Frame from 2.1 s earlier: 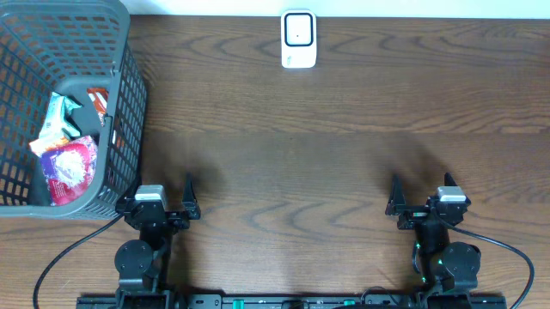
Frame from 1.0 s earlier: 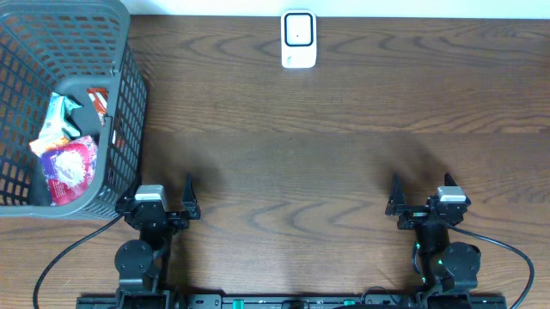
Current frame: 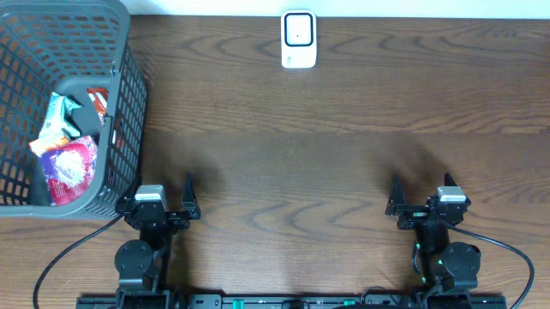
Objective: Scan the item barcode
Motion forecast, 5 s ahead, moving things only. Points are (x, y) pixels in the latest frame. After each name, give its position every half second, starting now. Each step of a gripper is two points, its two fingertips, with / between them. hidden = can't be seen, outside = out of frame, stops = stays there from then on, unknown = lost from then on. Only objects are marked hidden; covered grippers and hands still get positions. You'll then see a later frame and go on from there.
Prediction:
robot's left gripper: (143, 174)/(188, 174) (149, 171)/(194, 173) (165, 160)/(212, 180) (165, 160)/(213, 181) (160, 151)/(210, 173) (148, 93)/(202, 114) (103, 22)/(165, 33) outside/(40, 47) outside/(40, 67) outside/(29, 93) outside/(16, 103)

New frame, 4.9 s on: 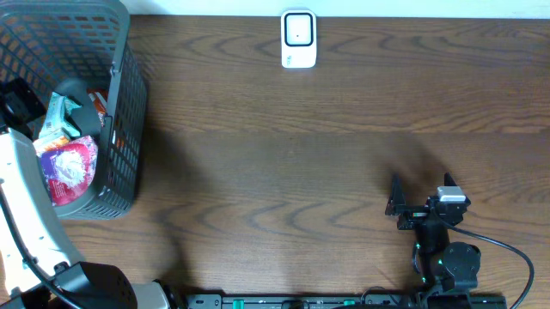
small orange packet: (49, 142) (49, 142) (49, 142) (49, 142) hidden hidden hidden hidden (237, 21) (278, 70) hidden
robot's left gripper: outside/(14, 102) outside/(21, 103) (22, 128)/(67, 110) (44, 144)/(85, 128) (58, 145)/(81, 136) (73, 145)/(74, 145) (13, 65)/(15, 64) outside (229, 31)/(230, 31) (279, 82)/(280, 82) (305, 122)/(307, 122)

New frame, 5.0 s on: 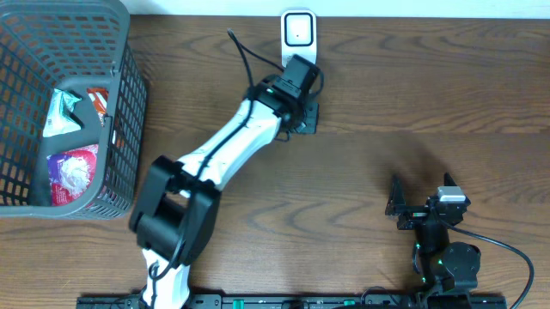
robot's left gripper: (304, 119)/(306, 119) (301, 133)/(320, 132) (280, 82)/(306, 78) (187, 46)/(217, 37) (41, 44)/(70, 19) outside outside outside outside/(23, 67) (30, 99)/(58, 88) (47, 108)/(73, 101)

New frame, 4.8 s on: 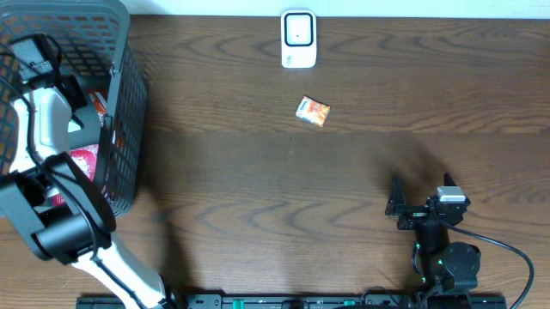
teal packet: (61, 113) (61, 113) (61, 113) (33, 38) (71, 27) (156, 31) (246, 65) (276, 100) (279, 123) (284, 131) (284, 131)
robot's left gripper: (41, 104)/(68, 97) (56, 111)/(81, 105) (60, 113)/(62, 113) (32, 53)/(34, 53) (68, 12)/(71, 12) (142, 22)/(145, 22) (249, 67)/(250, 67) (277, 101)/(278, 100) (272, 112)/(278, 110) (269, 110)/(282, 108) (226, 36)/(249, 33)

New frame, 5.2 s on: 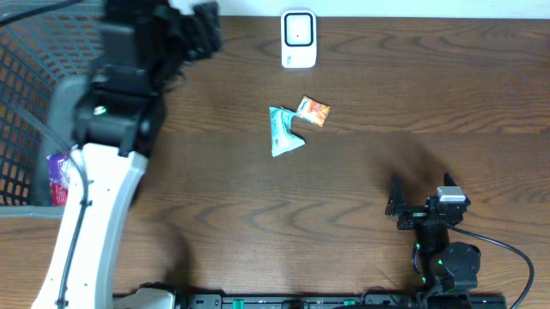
robot's left gripper: (174, 5)/outside (31, 21)/(67, 2) outside/(17, 49) outside/(43, 68) (30, 131)/(72, 108) (49, 173)/(82, 142) (67, 190)/(90, 155) (77, 172)/(78, 171) (41, 105)/(41, 104) (33, 42)/(35, 41) (30, 85)/(55, 62)

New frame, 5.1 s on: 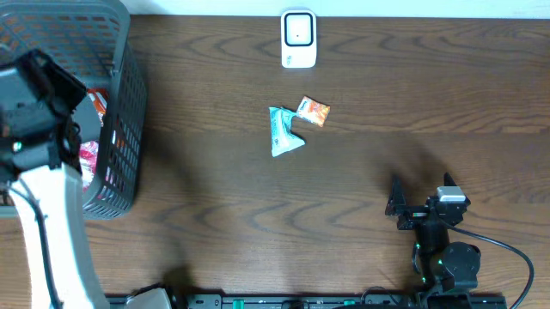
pink and purple pouch: (76, 169) (76, 169) (76, 169) (76, 169) (75, 167) (74, 163) (73, 158) (73, 159) (74, 160) stops
robot's left gripper: (32, 94)/(56, 71) (40, 146)/(77, 114) (48, 170)/(74, 133) (67, 182)/(90, 148) (77, 167)/(83, 161) (58, 136)/(59, 135) (10, 131)/(37, 94) (53, 156)/(86, 132) (76, 157)/(92, 148) (79, 149)/(80, 148) (51, 156)/(89, 131)

